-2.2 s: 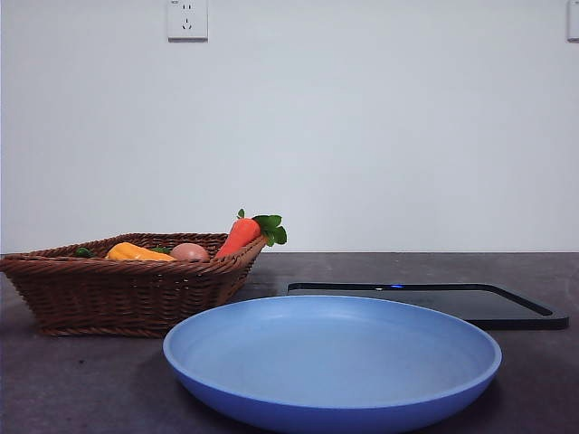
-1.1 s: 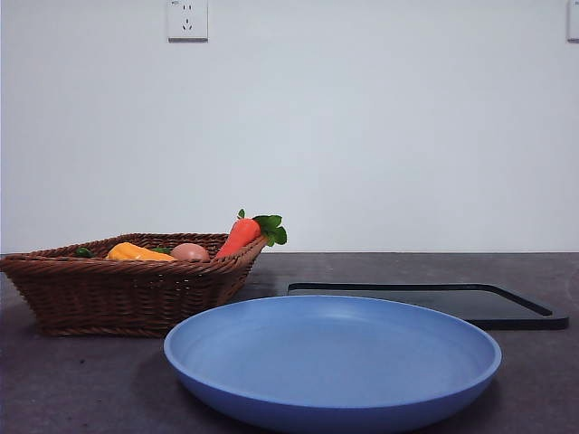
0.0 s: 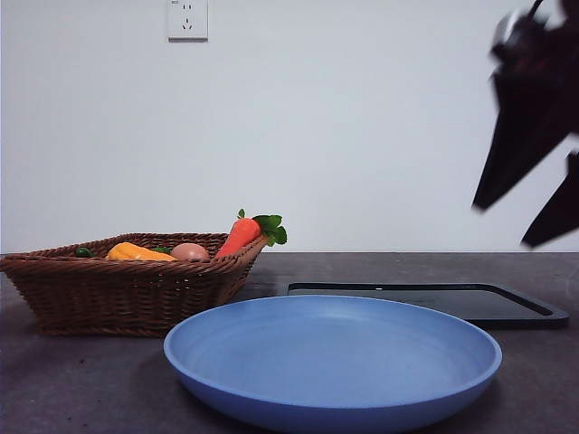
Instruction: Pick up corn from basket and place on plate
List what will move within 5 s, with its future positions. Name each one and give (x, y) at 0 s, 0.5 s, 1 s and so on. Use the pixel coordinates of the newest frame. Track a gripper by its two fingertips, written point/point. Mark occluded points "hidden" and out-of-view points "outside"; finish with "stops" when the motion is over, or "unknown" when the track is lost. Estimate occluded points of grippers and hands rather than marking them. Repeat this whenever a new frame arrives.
blue plate: (332, 362) (332, 362) (356, 363) (401, 143) (432, 49) (447, 24) (434, 131) (356, 210) (357, 216) (356, 221) (376, 245)
orange-yellow corn cob: (141, 257) (141, 257) (141, 257) (141, 257) (143, 257) (158, 255) (183, 149) (303, 139) (310, 191) (305, 196) (333, 223)
left gripper: outside outside outside (30, 177)/(113, 139) (112, 266)/(194, 255) (118, 274)/(200, 267) (163, 169)/(210, 155) (276, 161)/(336, 150) (278, 210)/(348, 211) (285, 171)/(356, 163) (300, 101)/(364, 77)
right gripper: (477, 209)/(526, 245) (422, 327)/(467, 344) (452, 326)/(459, 332) (496, 127)/(501, 133) (532, 40)/(537, 46) (531, 23)/(537, 30) (536, 100)/(541, 106) (454, 201)/(459, 205) (456, 203)/(462, 207) (455, 211)/(461, 216) (468, 237)/(474, 242)

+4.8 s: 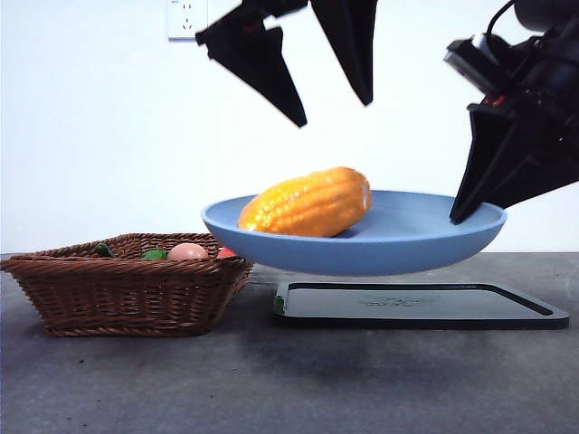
blue plate: (355, 231) (388, 261) (394, 287) stops
orange-yellow corn cob: (306, 205) (348, 242) (355, 269) stops
left gripper: (302, 125)/(368, 104) (299, 89)/(363, 62) (298, 84)/(362, 57) (287, 87)/(347, 63) (245, 102)/(281, 91) (244, 95)/(251, 93) (246, 48)/(252, 46) outside outside outside outside
right gripper: (453, 222)/(459, 226) (474, 257)/(479, 261) (470, 286)/(479, 292) (470, 241)/(505, 259) (505, 70)/(531, 89) outside outside outside outside outside outside

